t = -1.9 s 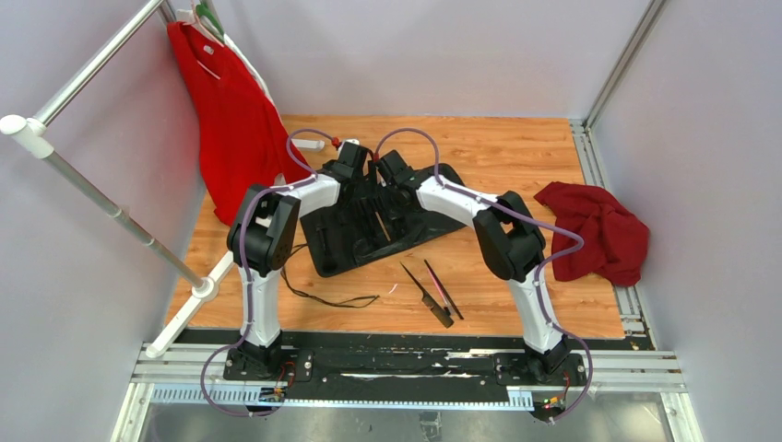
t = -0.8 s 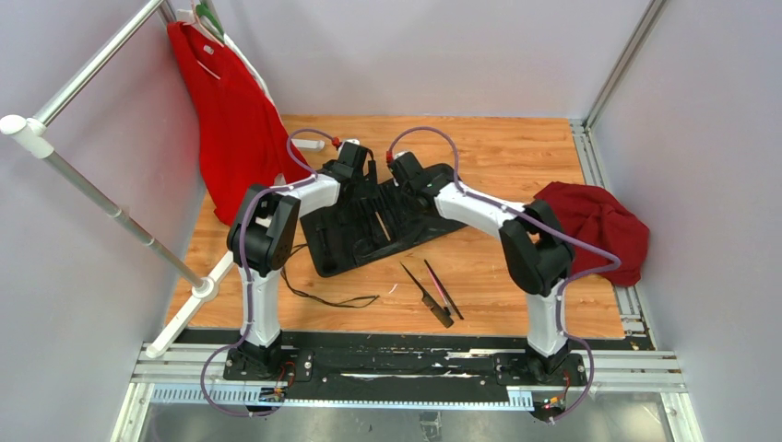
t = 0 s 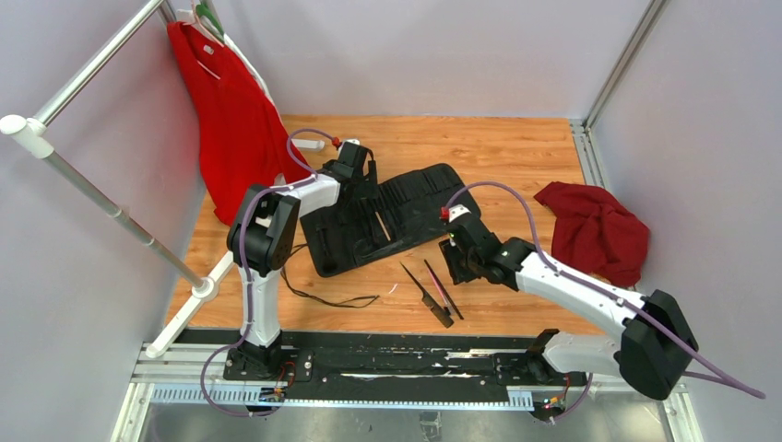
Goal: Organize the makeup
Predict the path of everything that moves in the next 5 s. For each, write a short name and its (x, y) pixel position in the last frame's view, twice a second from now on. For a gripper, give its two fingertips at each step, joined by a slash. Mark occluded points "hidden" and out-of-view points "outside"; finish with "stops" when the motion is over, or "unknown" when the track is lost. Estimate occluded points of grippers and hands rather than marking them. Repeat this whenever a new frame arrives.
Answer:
thin black makeup brush: (444, 289) (444, 289) (444, 289) (444, 289) (445, 288) (445, 288) (430, 258) (413, 225) stops
robot's right gripper: (451, 272)/(464, 267) (446, 292)/(458, 286) (446, 297)/(458, 290) (448, 297)/(459, 290) (449, 296)/(457, 292) (449, 293)/(450, 293) (446, 271)/(447, 271) (416, 231)/(417, 230) stops

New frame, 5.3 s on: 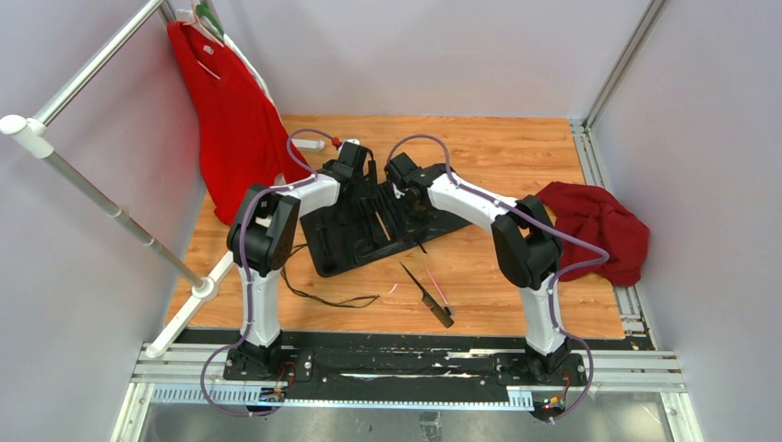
thin black makeup brush: (409, 223) (415, 216) (419, 211) (420, 211) (420, 211) (419, 214) (417, 215) (417, 215) (417, 215) (420, 214) (424, 209)
robot's right gripper: (414, 233)/(414, 233) (413, 233)/(413, 233) (419, 209)/(431, 203) (434, 194)/(446, 189) (439, 196)/(451, 192) (441, 206)/(452, 202) (436, 209)/(448, 204) (434, 213)/(447, 206) (423, 222)/(434, 214) (418, 221)/(428, 214) (425, 217)/(426, 216)

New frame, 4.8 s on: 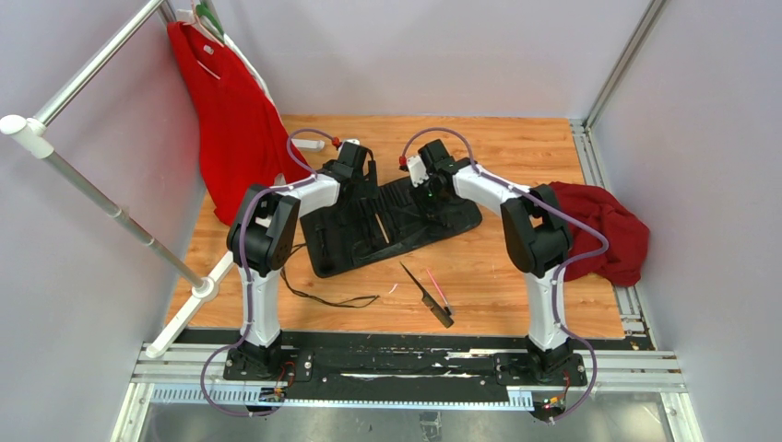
robot's right gripper: (423, 219)/(426, 216) (428, 217)/(428, 217) (421, 205)/(422, 205) (417, 219)/(418, 219) (415, 230)/(416, 230) (415, 239)/(416, 239) (418, 236)/(419, 236) (419, 233)/(420, 232) (418, 232)/(419, 232) (414, 225)/(415, 225) (413, 221)/(414, 221)

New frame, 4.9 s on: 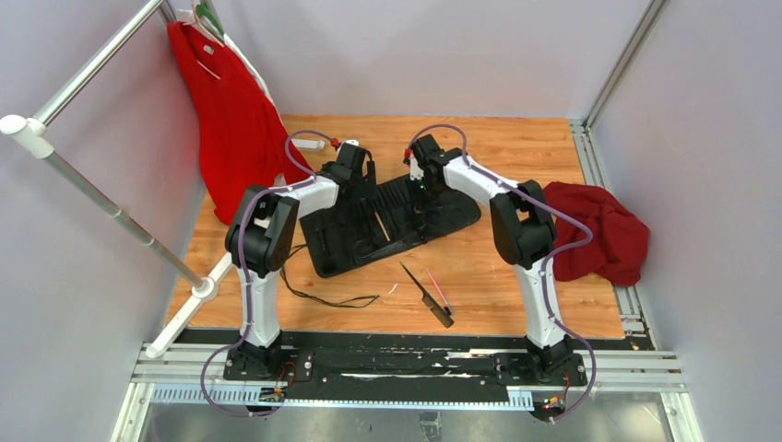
robot's right gripper: (413, 222)/(414, 222) (411, 215)/(412, 215) (408, 210)/(409, 209) (406, 207)/(415, 204) (424, 208)/(435, 204) (438, 266)/(450, 259) (445, 292)/(457, 285) (441, 295)/(452, 288) (441, 296)/(450, 290) (442, 297)/(446, 295) (442, 297)/(443, 297)

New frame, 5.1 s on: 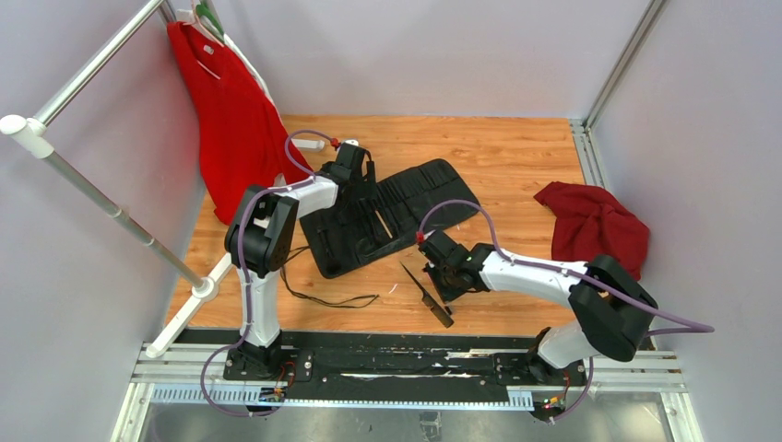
pink makeup brush: (440, 292) (428, 240) (428, 211) (428, 211) (428, 214) (425, 214) (423, 212) (421, 209) (417, 205) (414, 202) (412, 200)
robot's right gripper: (443, 296)/(444, 296) (432, 239)/(432, 239) (432, 209)/(432, 209) (432, 216)/(432, 216) (430, 220)/(430, 220) (428, 218)/(428, 218) (427, 218)/(427, 218) (423, 212)/(423, 212) (416, 206)/(416, 205) (408, 203)/(414, 200) (416, 186)/(425, 181)

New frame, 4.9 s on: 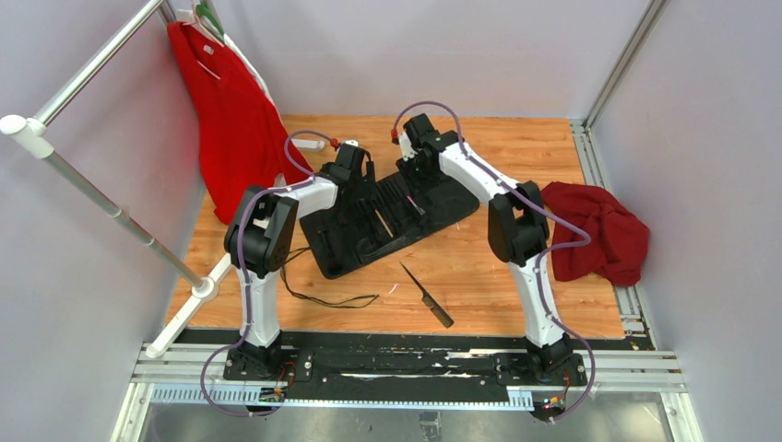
black tail comb: (429, 297) (429, 297) (429, 297) (429, 297) (429, 297) (429, 297) (429, 297) (427, 295) (424, 291) (423, 287) (419, 280)
robot's right gripper: (413, 196)/(422, 191) (426, 205)/(436, 199) (439, 263)/(449, 256) (449, 299)/(460, 291) (453, 313)/(465, 305) (456, 324)/(468, 316) (455, 326)/(466, 318) (453, 326)/(464, 318) (446, 321)/(457, 313) (440, 315)/(451, 306) (436, 306)/(447, 297)

